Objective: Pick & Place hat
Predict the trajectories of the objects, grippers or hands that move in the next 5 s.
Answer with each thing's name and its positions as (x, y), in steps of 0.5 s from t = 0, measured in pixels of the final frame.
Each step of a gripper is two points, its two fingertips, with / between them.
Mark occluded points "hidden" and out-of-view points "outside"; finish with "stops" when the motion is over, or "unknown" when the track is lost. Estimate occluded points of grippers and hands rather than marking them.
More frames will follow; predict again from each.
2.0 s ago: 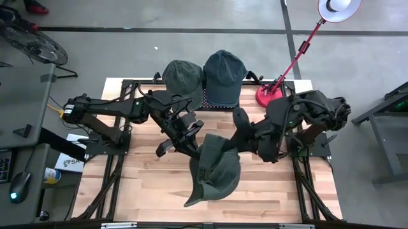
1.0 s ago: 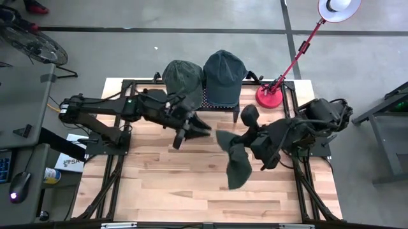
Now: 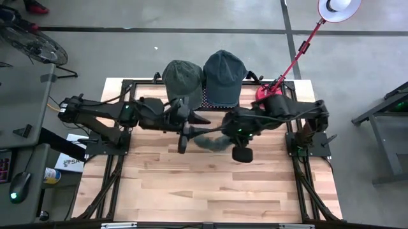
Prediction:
green baseball cap: (214, 140) (213, 148) (215, 157) (212, 155) (210, 153) (209, 150) (208, 147) (201, 131) (189, 105) (178, 84) (180, 84)
robot's left gripper: (211, 124)/(212, 131) (206, 128)/(206, 141) (210, 135)/(209, 151) (210, 137)/(209, 151) (209, 143)/(209, 144) (208, 143)/(208, 144) (207, 139)/(207, 140) (196, 120)/(196, 121) (183, 80)/(183, 81) (175, 66)/(175, 66) (180, 64)/(180, 64)
robot's right gripper: (230, 142)/(230, 142) (220, 144)/(220, 144) (217, 149)/(217, 149) (215, 151)/(215, 151) (215, 151)/(215, 151) (216, 154)/(216, 152) (221, 152)/(219, 141) (236, 121)/(236, 108) (242, 102)/(243, 90) (242, 96)/(245, 85) (243, 91)/(247, 80)

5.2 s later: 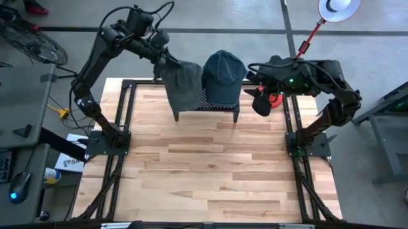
green baseball cap: (182, 85) (184, 85) (182, 83) (181, 83) (181, 84) (178, 86) (176, 88) (175, 91) (180, 97) stops
green baseball cap: (184, 85) (184, 85) (183, 85) (182, 85) (182, 86) (180, 88) (177, 89) (176, 92) (180, 98) stops
robot's left gripper: (180, 65)/(180, 65) (186, 64)/(186, 64) (183, 57)/(183, 58) (185, 60)/(185, 61) (187, 55)/(189, 59) (185, 41)/(189, 48) (169, 53)/(169, 53) (172, 78)/(172, 78) (189, 84)/(189, 84) stops
robot's right gripper: (244, 91)/(249, 80) (245, 89)/(250, 79) (246, 86)/(251, 76) (248, 78)/(255, 69) (248, 80)/(255, 70) (249, 81)/(256, 71) (251, 81)/(257, 72) (250, 82)/(257, 73) (250, 83)/(257, 74) (229, 92)/(234, 83) (208, 120)/(213, 111)

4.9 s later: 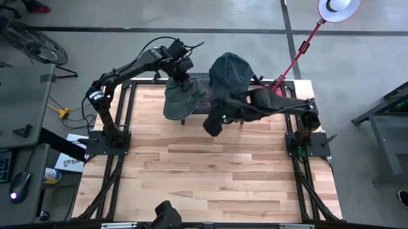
robot's right gripper: (209, 113)/(216, 105) (199, 126)/(196, 117) (192, 117)/(187, 109) (182, 121)/(177, 114) (185, 120)/(178, 114) (186, 121)/(179, 115) (183, 120)/(177, 114) (184, 123)/(177, 118) (181, 117)/(177, 114) (180, 114)/(180, 114) (176, 116)/(176, 116)

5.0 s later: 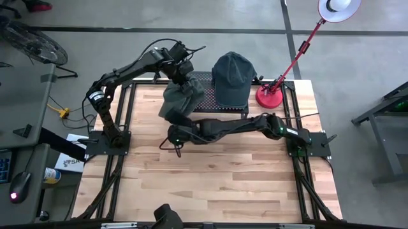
green baseball cap: (181, 99) (173, 110) (152, 130) stops
green baseball cap: (181, 101) (173, 112) (152, 131) stops
green baseball cap: hidden (185, 106) (189, 116) (189, 120) stops
robot's left gripper: (190, 86)/(190, 86) (191, 77)/(191, 77) (192, 73)/(192, 73) (190, 77)/(190, 77) (193, 100)/(193, 100) (188, 112)/(188, 112) (190, 100)/(188, 107) (192, 100)/(189, 108) (192, 101)/(189, 107) (191, 103)/(189, 109) (189, 105)/(188, 107)
robot's right gripper: (176, 116)/(176, 116) (185, 103)/(185, 103) (198, 90)/(198, 90) (244, 85)/(244, 85) (265, 102)/(265, 102) (259, 123)/(259, 123) (258, 123)/(258, 122) (257, 120)/(258, 119) stops

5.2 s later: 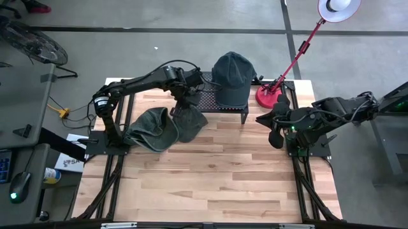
green baseball cap: (189, 121) (188, 122) (191, 114) (194, 105) (194, 95) (192, 89) stops
robot's left gripper: (189, 106)/(188, 106) (182, 111)/(182, 111) (187, 110)/(187, 110) (190, 94)/(190, 94) (191, 77)/(191, 77) (190, 70)/(190, 70) (193, 71)/(193, 71) (197, 67)/(197, 67) (196, 65)/(198, 70) (194, 62)/(197, 71) (176, 69)/(179, 78)

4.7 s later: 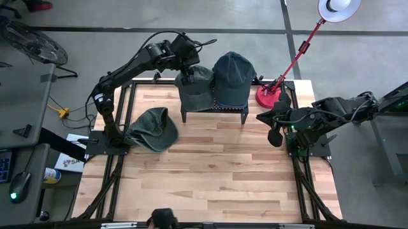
green baseball cap: (152, 130) (152, 130) (152, 130) (152, 130) (152, 130) (153, 131) (153, 133) (154, 134) (155, 134) (157, 135) (178, 148)
green baseball cap: (152, 131) (152, 131) (152, 131) (152, 131) (152, 131) (152, 133) (152, 135) (151, 137) (149, 139) stops
robot's left gripper: (190, 60)/(193, 69) (166, 79)/(170, 88) (147, 106)/(154, 112) (140, 115)/(148, 118) (139, 113)/(148, 114) (141, 115)/(148, 117) (144, 118)/(149, 119) (144, 122)/(144, 122) (142, 119)/(142, 119) (150, 124)/(150, 124) (177, 138)/(177, 138)
robot's right gripper: (256, 118)/(256, 117) (264, 122)/(264, 122) (271, 120)/(271, 119) (271, 119)/(271, 118) (271, 118)/(271, 117) (271, 118)/(271, 117) (271, 118)/(271, 117) (271, 119)/(271, 119) (271, 119)/(271, 119) (271, 120)/(271, 120) (266, 125)/(266, 125)

